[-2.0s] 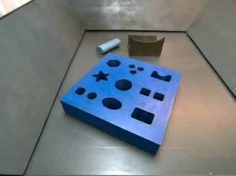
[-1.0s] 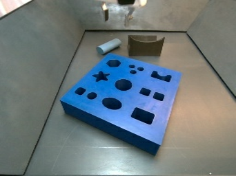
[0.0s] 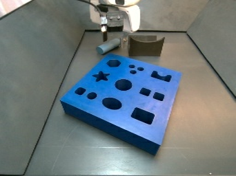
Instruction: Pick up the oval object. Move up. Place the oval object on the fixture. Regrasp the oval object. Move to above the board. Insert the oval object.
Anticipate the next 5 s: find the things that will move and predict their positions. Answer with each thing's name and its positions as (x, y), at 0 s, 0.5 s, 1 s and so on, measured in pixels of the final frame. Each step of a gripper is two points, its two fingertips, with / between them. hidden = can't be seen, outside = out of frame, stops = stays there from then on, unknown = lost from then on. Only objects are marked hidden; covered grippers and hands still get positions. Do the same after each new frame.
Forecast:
light blue oval peg: (108, 46) (109, 47) (110, 47) (110, 47) (109, 46) (109, 39) (109, 32) (109, 22) (108, 10) (112, 2) (119, 1)
gripper: (123, 48)/(107, 42) (119, 51)/(104, 46) (115, 50)/(108, 48) (115, 49)/(108, 47) (113, 49)/(106, 47) (113, 41)/(106, 39) (114, 34)/(106, 31) (114, 23)/(106, 21) (114, 12)/(105, 10) (117, 3)/(108, 1) outside/(116, 0)

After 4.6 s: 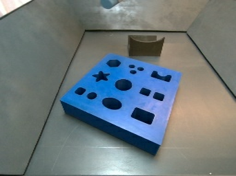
light blue oval peg: (113, 1) (121, 1) (129, 0) (139, 3) (151, 3) (149, 4) (149, 18) (147, 36) (146, 39) (145, 41) (145, 41)
gripper: (119, 2)/(110, 1) outside outside (145, 4)/(134, 5) (156, 5)/(145, 6) (157, 5)/(145, 5) (154, 22)/(143, 22) (152, 41)/(142, 40) (152, 41)/(142, 41) (160, 34)/(138, 33) (164, 15)/(140, 14)

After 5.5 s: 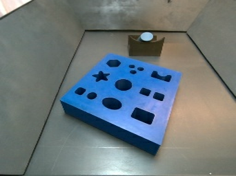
gripper: (169, 2)/outside (169, 2)/outside (168, 2)/outside outside outside outside outside (159, 9)/(135, 8) (156, 25)/(134, 25) (155, 38)/(134, 38) (155, 39)/(134, 39)

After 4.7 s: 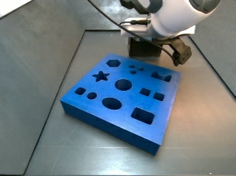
light blue oval peg: hidden hidden hidden (145, 12) (142, 0) hidden hidden hidden hidden (121, 0) (122, 1)
gripper: (155, 39)/(134, 39) (150, 39)/(140, 39) (150, 29)/(140, 29) (151, 12)/(140, 12) outside outside outside outside outside outside outside

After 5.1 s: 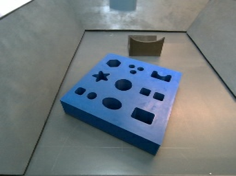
light blue oval peg: (123, 1) (130, 17) (135, 35) (135, 60) (133, 72) (129, 74) (126, 80) (124, 83) (114, 82) (112, 83) (111, 85)
gripper: outside (144, 8)/(120, 5) (148, 34)/(126, 30) (148, 59)/(126, 54) (145, 71)/(124, 66) (141, 71)/(121, 66) (136, 82)/(118, 76) (135, 82)/(116, 76) (123, 80)/(106, 75) (123, 83)/(106, 77) (121, 86)/(104, 79)

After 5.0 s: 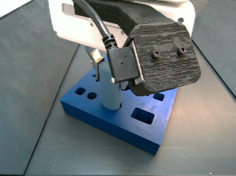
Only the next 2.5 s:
blue board with shaped holes: (124, 101) (123, 101) (123, 94) (123, 91) (121, 91) (120, 90)
gripper: (121, 86)/(104, 79) (121, 86)/(104, 80) (121, 87)/(106, 81) (120, 88)/(106, 82) (119, 89)/(104, 83) (117, 88)/(103, 82)

